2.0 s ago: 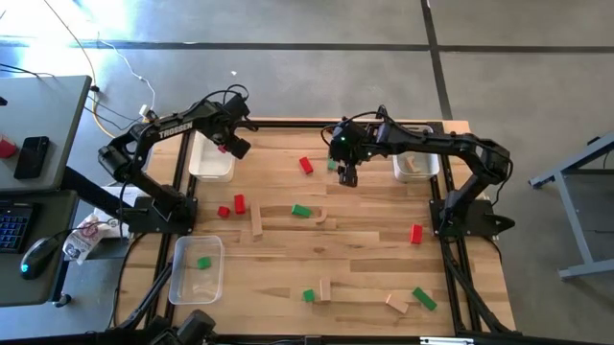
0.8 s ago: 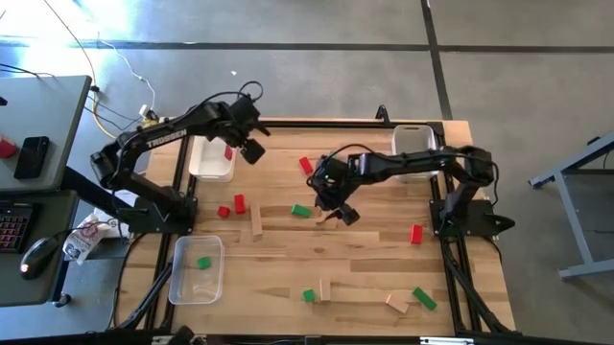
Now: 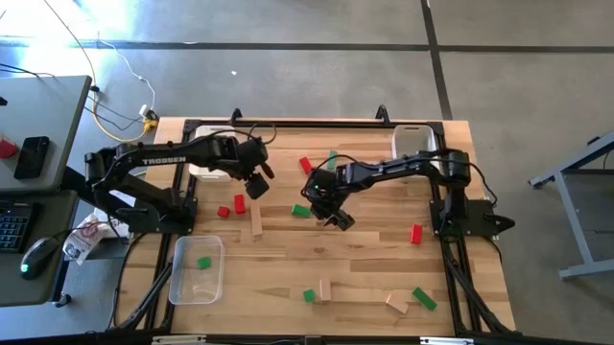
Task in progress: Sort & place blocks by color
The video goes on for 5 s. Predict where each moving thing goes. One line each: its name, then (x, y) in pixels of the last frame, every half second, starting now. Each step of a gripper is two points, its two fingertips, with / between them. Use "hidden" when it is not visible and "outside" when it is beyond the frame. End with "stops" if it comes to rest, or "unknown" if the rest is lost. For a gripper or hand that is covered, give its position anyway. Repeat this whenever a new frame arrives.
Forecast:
robot's left gripper: (252, 170)/(259, 181) (252, 171)/(259, 181) (252, 169)/(259, 180) (255, 168)/(262, 179) (255, 168)/(262, 179) (255, 169)/(262, 179) (255, 168)/(262, 178) (254, 168)/(262, 178) (254, 169)/(262, 179) (242, 176)/(252, 184) (237, 186)/(249, 192)
robot's right gripper: (325, 226)/(316, 216) (323, 223)/(319, 216) (325, 216)/(324, 214) (337, 210)/(337, 207) (357, 195)/(357, 192) (382, 150)/(384, 148) (404, 133)/(407, 131) (404, 145)/(407, 144) (403, 148)/(408, 146) (404, 145)/(410, 143) (402, 143)/(408, 140)

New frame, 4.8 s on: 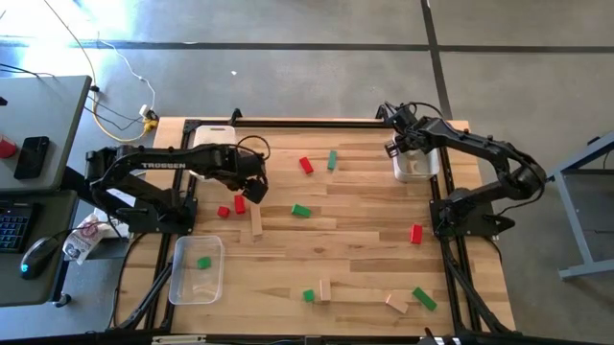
red rectangular block: (239, 204) (239, 204) (239, 204) (239, 204) (237, 204) (236, 203) hidden hidden (228, 146) hidden hidden
robot's left gripper: (240, 183)/(251, 189) (231, 190)/(243, 195) (230, 196)/(242, 199) (230, 199)/(242, 202) (230, 201)/(242, 204) (233, 199)/(242, 202) (239, 198)/(244, 200) (248, 176)/(253, 179) (224, 145)/(230, 148) (213, 142)/(220, 145) (212, 148)/(218, 150)
robot's right gripper: (404, 142)/(410, 139) (397, 145)/(403, 142) (393, 148)/(399, 145) (393, 148)/(398, 145) (393, 148)/(398, 145) (393, 148)/(399, 145) (384, 153)/(389, 149) (371, 172)/(376, 168) (367, 181)/(371, 176) (353, 171)/(357, 166) (346, 150)/(351, 144)

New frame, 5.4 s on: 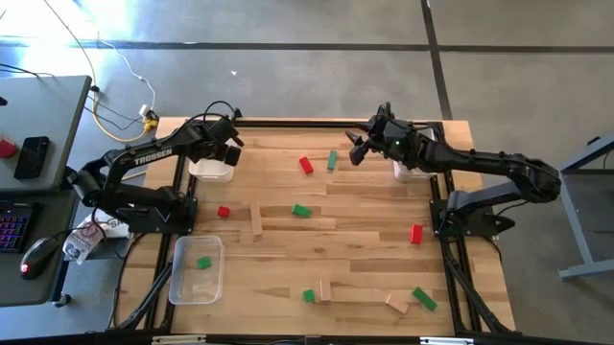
robot's left gripper: (210, 148)/(218, 151) (208, 148)/(219, 153) (228, 139)/(238, 145) (246, 141)/(255, 148) (248, 145)/(257, 152) (248, 145)/(257, 153) stops
robot's right gripper: (346, 132)/(353, 124) (344, 123)/(353, 116) (337, 137)/(345, 129) (330, 142)/(338, 136) (322, 136)/(331, 129) (325, 149)/(335, 145) (327, 159)/(337, 156) (327, 163)/(338, 161) (331, 165)/(336, 163) (331, 167)/(334, 165) (323, 172)/(325, 169)

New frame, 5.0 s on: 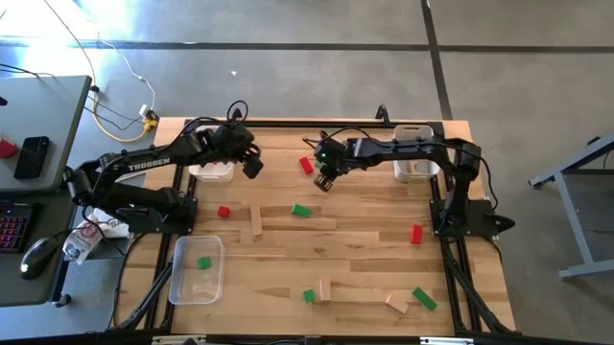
long green block: hidden (309, 176) (299, 186) (292, 183) (290, 182) (290, 183) (287, 188) (267, 205) (237, 231) (215, 252) hidden
robot's left gripper: (252, 148)/(259, 157) (274, 165)/(276, 177) (284, 176)/(283, 189) (287, 175)/(286, 188) (286, 171)/(287, 184) (287, 177)/(287, 182) (284, 185)/(284, 189) (266, 200)/(266, 204) (232, 231)/(232, 236) (204, 250)/(205, 254) (193, 260)/(196, 265)
robot's right gripper: (323, 172)/(325, 169) (309, 181)/(310, 177) (300, 191)/(301, 186) (294, 188)/(294, 183) (292, 187)/(292, 182) (292, 187)/(292, 182) (293, 195)/(293, 184) (304, 202)/(304, 189) stops

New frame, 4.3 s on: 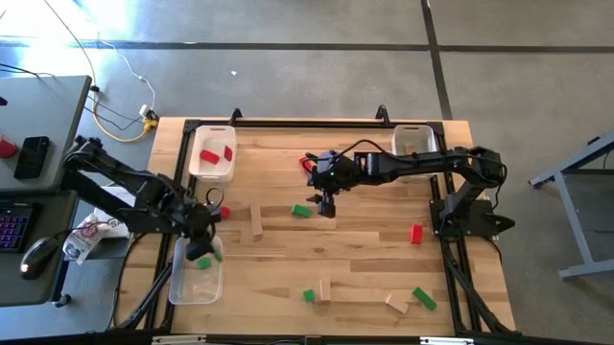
long green block: (215, 252) hidden hidden hidden hidden (212, 280) stops
robot's left gripper: (211, 246)/(212, 250) (198, 256)/(200, 260) (194, 258)/(199, 265) (201, 251)/(205, 261) (206, 247)/(208, 258) (225, 231)/(226, 243) (240, 210)/(241, 222) (247, 199)/(248, 211) (252, 188)/(254, 200) (266, 163)/(271, 173) (265, 147)/(271, 157)
robot's right gripper: (307, 200)/(308, 187) (308, 201)/(309, 188) (309, 201)/(310, 189) (311, 202)/(312, 189) (330, 220)/(331, 208) (345, 241)/(347, 228) (371, 234)/(374, 221) (398, 241)/(403, 229) (399, 266)/(405, 254) (393, 286)/(400, 275) (388, 302)/(394, 291)

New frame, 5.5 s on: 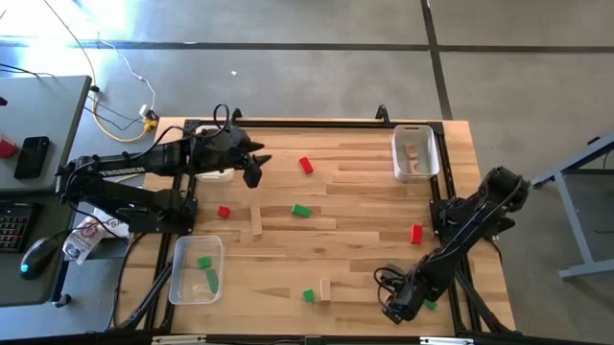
robot's left gripper: (265, 146)/(271, 156) (268, 147)/(274, 157) (268, 147)/(274, 157) (268, 147)/(274, 157) (268, 147)/(273, 158) (266, 156)/(270, 167) (267, 159)/(271, 170) (272, 161)/(275, 173) (279, 165)/(282, 176) (286, 172)/(288, 183) (293, 180)/(294, 192)
robot's right gripper: (392, 307)/(400, 297) (390, 305)/(397, 295) (391, 311)/(398, 301) (394, 301)/(401, 294) (393, 294)/(397, 290) (393, 267)/(397, 263) (388, 228)/(392, 224) (392, 183)/(397, 179) (406, 151)/(412, 148) (416, 145)/(422, 143) (412, 147)/(417, 145)

